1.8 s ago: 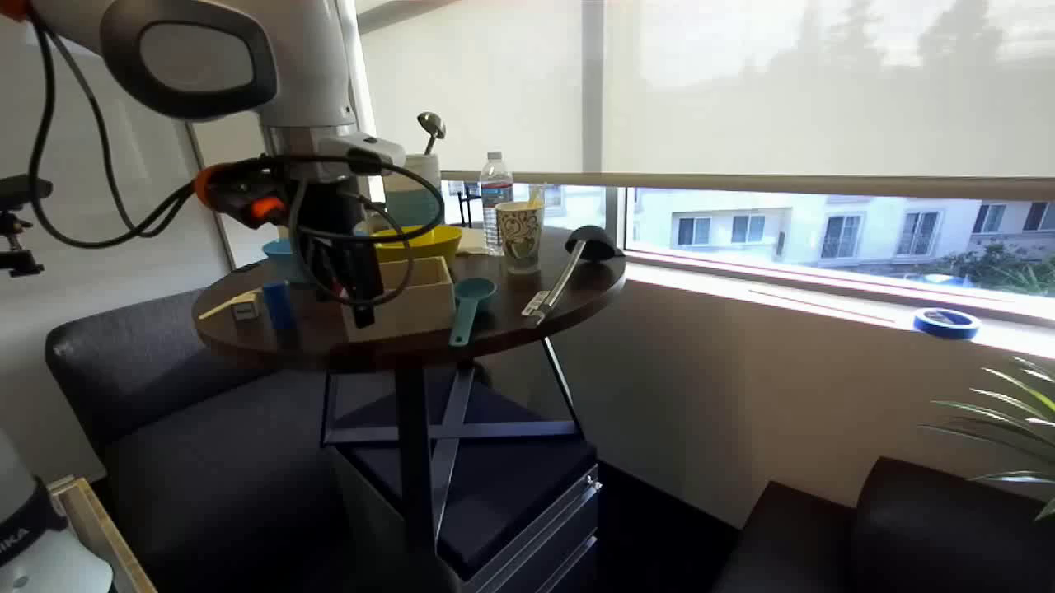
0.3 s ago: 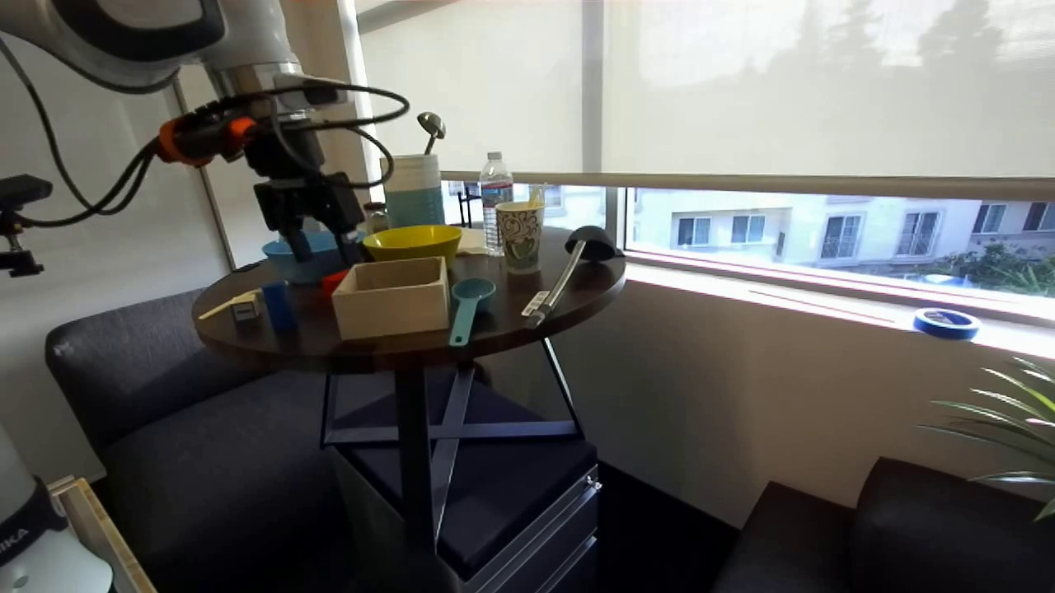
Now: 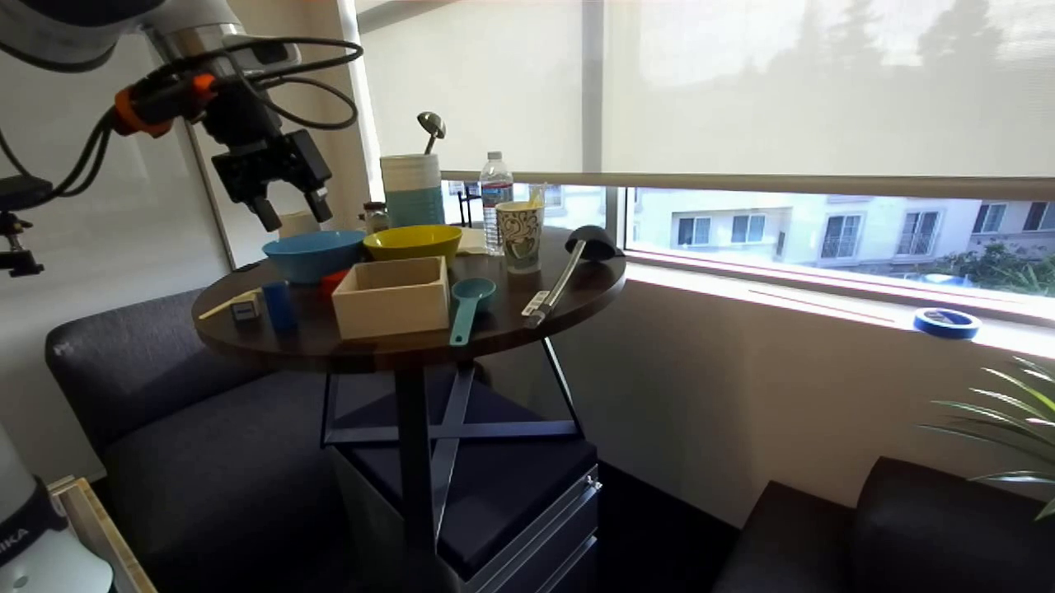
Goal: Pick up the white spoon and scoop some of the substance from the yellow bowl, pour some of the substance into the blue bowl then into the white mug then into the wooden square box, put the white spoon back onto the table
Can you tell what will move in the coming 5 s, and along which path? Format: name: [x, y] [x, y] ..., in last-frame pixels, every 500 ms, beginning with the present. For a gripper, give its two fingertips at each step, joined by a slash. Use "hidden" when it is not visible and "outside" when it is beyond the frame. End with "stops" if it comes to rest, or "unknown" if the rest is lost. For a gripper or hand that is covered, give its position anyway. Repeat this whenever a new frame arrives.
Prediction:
white spoon: [241, 300] [241, 300] [241, 300] [241, 300] [241, 300] [241, 300] [245, 300] [248, 294] [250, 288] [252, 282] [242, 248]
gripper: [324, 219]/[279, 228] [272, 257]/[219, 253] [271, 272]/[217, 266] [281, 283]/[229, 275] [281, 292]/[231, 282] [278, 302]/[228, 292] [274, 301]/[244, 295] [272, 300]/[250, 296] [267, 297]/[260, 296] [257, 285]/[250, 284] [244, 254]/[237, 253]

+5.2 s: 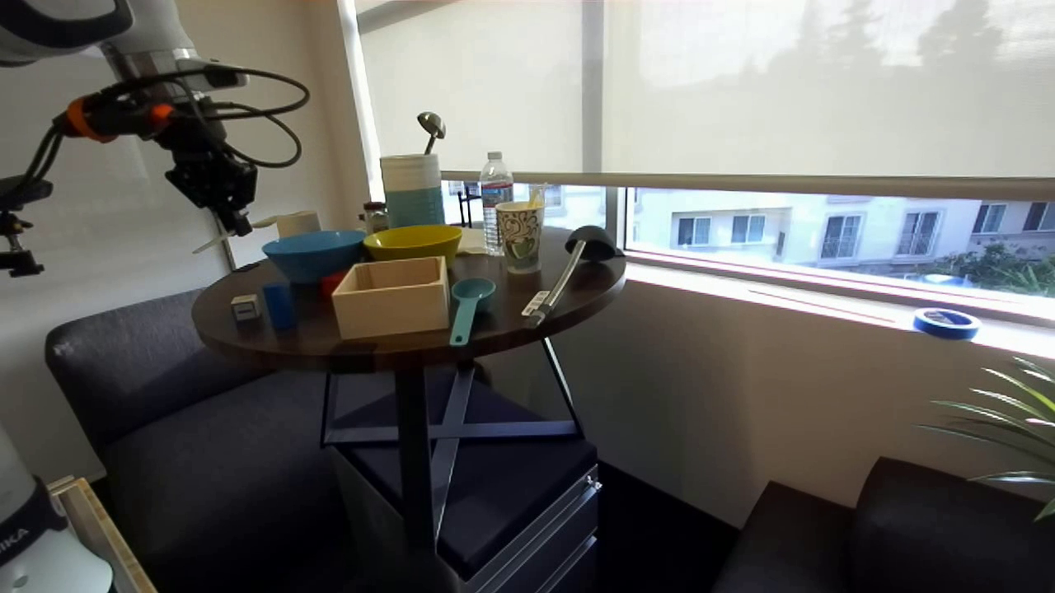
white spoon: [239, 231] [250, 212] [264, 195] [305, 192] [349, 199] [357, 206] [378, 222] [407, 238] [424, 247] stops
gripper: [246, 234]/[239, 233] [258, 212]/[251, 212] [265, 200]/[258, 202] [308, 179]/[301, 182] [351, 197]/[343, 199] [352, 199]/[344, 202] [382, 218]/[375, 221] [419, 224]/[412, 228] [431, 245]/[424, 248] stops

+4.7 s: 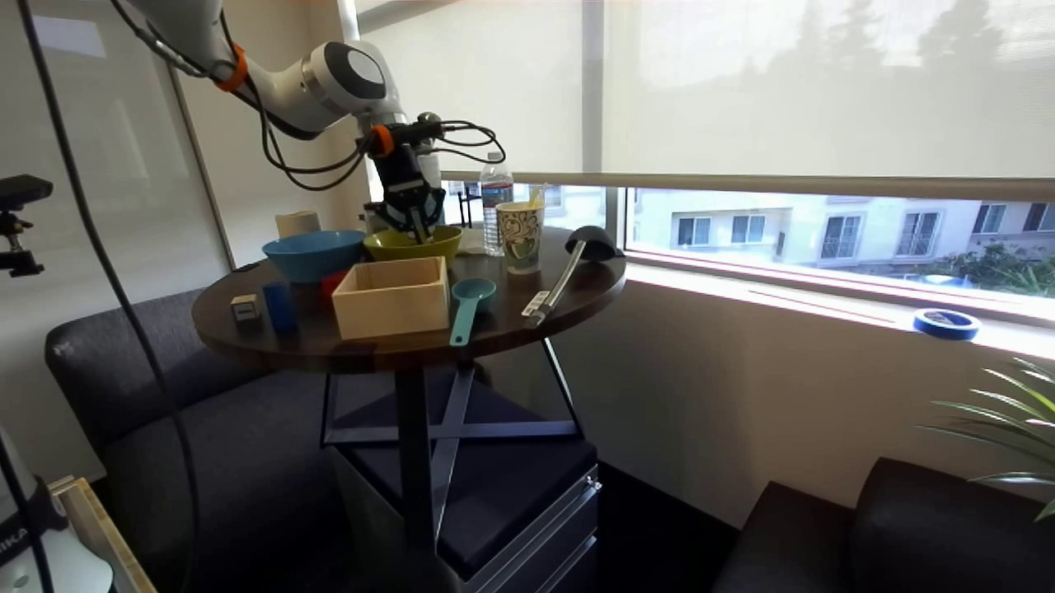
white spoon: [424, 247] [423, 243] [417, 236] [399, 226] [366, 222] [336, 219] [319, 216] [318, 212] [303, 205] stops
gripper: [430, 247]/[424, 249] [429, 245]/[423, 246] [423, 235]/[415, 236] [408, 223]/[401, 224] [378, 218]/[370, 220] [336, 220]/[328, 222] [330, 212]/[323, 214] [329, 207]/[322, 210] [310, 201]/[303, 203] stops

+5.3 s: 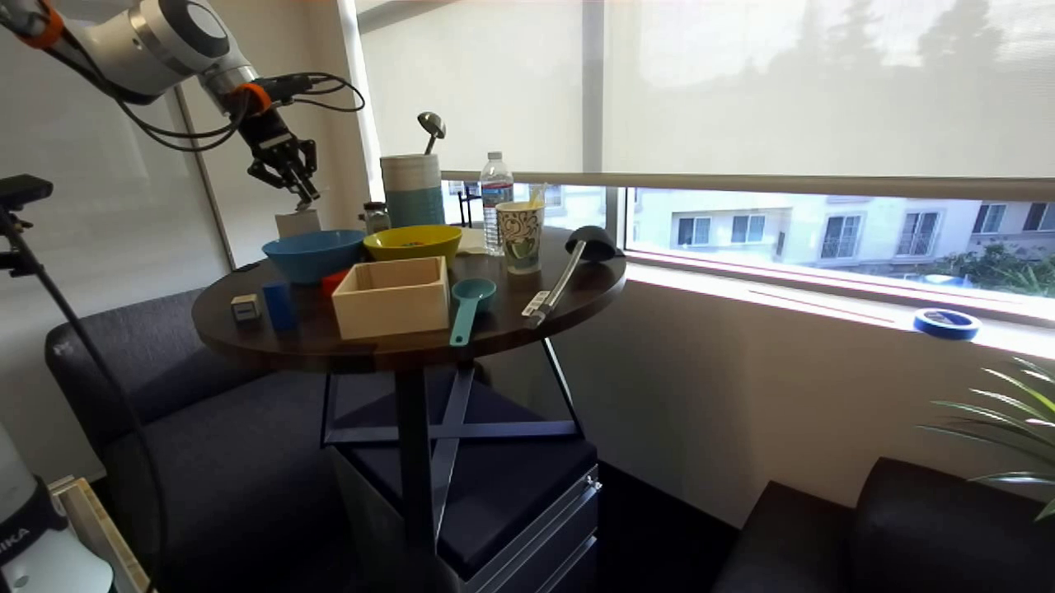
white spoon: [307, 201] [307, 197] [308, 194] [313, 193] [323, 182] [337, 169] [345, 170] [348, 184] [363, 192] [374, 206] [370, 224]
gripper: [315, 197]/[310, 200] [315, 191]/[310, 194] [317, 186]/[313, 190] [320, 186]/[315, 189] [330, 178]/[325, 181] [344, 161]/[338, 165] [349, 164]/[342, 168] [351, 184]/[344, 188] [363, 187]/[356, 191] [385, 205]/[378, 208] [372, 226]/[364, 229]

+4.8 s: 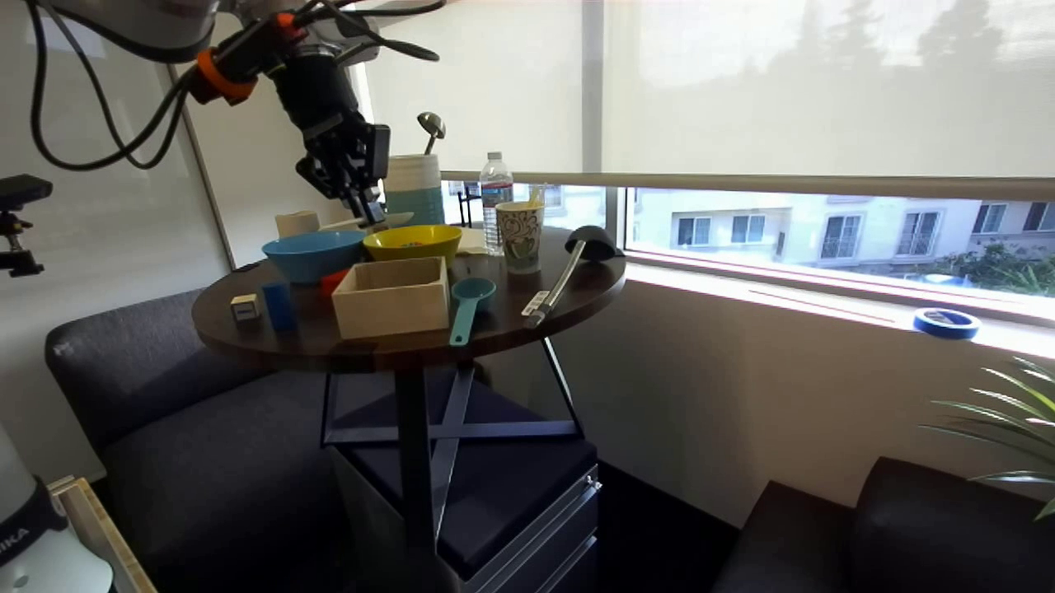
white spoon: [374, 222] [365, 225] [371, 219] [378, 210] [383, 204] [365, 207] [322, 211] [280, 216] [257, 231] [232, 256] [218, 278]
gripper: [378, 221]/[371, 224] [369, 224]/[361, 229] [375, 216]/[368, 222] [386, 204]/[378, 212] [393, 195]/[386, 203] [382, 202]/[375, 209] [336, 190]/[328, 195] [288, 212]/[279, 214] [254, 240]/[245, 240] [243, 248]/[233, 249] [216, 278]/[206, 279]

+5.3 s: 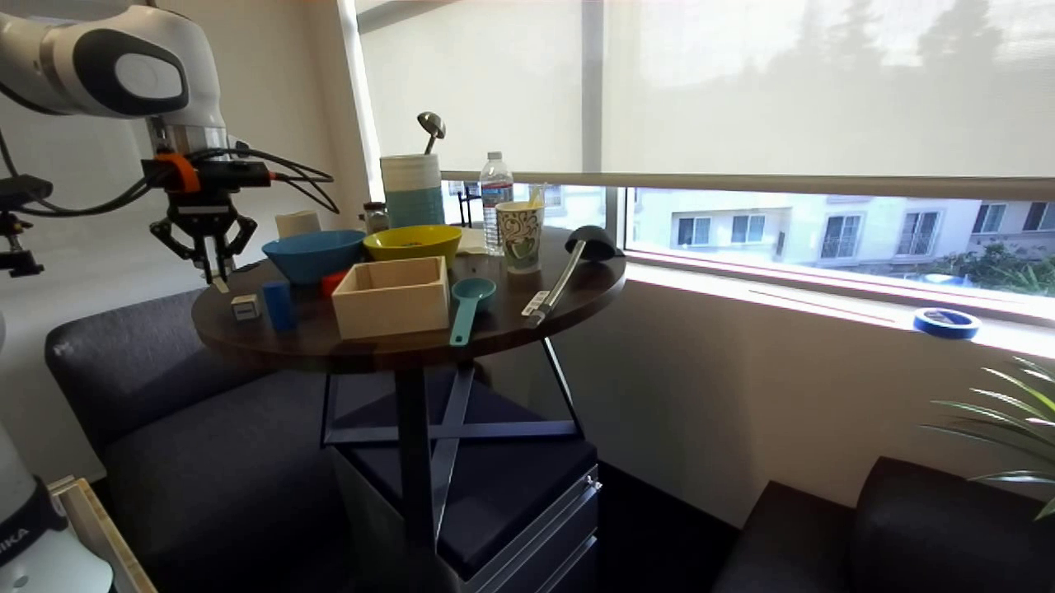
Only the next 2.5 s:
gripper: [223, 280]/[214, 281] [239, 285]/[230, 287] [240, 295]/[230, 296] [245, 282]/[201, 288] [236, 239]/[169, 248] [247, 212]/[182, 219]

